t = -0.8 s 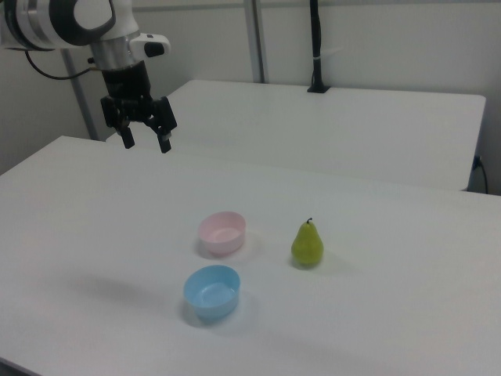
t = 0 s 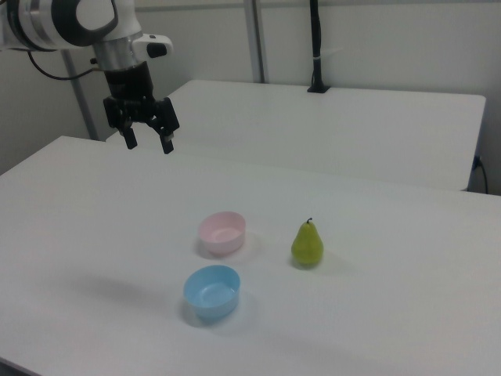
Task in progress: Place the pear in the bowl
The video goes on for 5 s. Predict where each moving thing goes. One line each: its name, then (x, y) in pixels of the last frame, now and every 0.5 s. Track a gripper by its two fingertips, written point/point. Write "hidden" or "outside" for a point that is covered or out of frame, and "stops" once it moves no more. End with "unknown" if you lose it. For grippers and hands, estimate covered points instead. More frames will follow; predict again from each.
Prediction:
green pear: (308, 245) (308, 245) (308, 245) (308, 245) (308, 245) (307, 244) (302, 229) (297, 214) (271, 206) (233, 202) (211, 204)
gripper: (169, 152)/(136, 148) (205, 160)/(169, 157) (264, 177)/(227, 174) (301, 208)/(265, 204) (321, 241)/(287, 235) (326, 247)/(294, 242) (325, 246)/(300, 242) (323, 224)/(297, 221) (284, 200)/(259, 196) (237, 201)/(217, 194) (226, 210)/(207, 203)

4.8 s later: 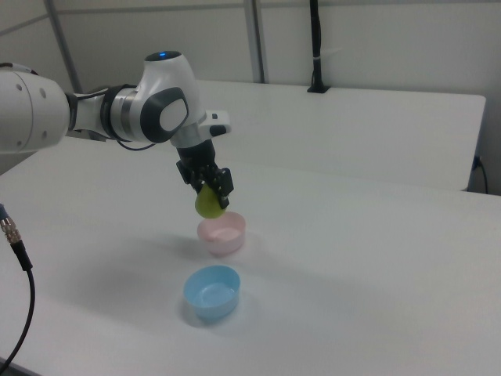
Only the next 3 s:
green pear: (209, 199) (214, 213) (219, 225) stops
gripper: (225, 206)/(206, 200) (230, 219)/(211, 212) (233, 230)/(215, 223) (238, 226)/(213, 216) (229, 184)/(203, 176) (197, 155)/(169, 148) (169, 152)/(138, 147)

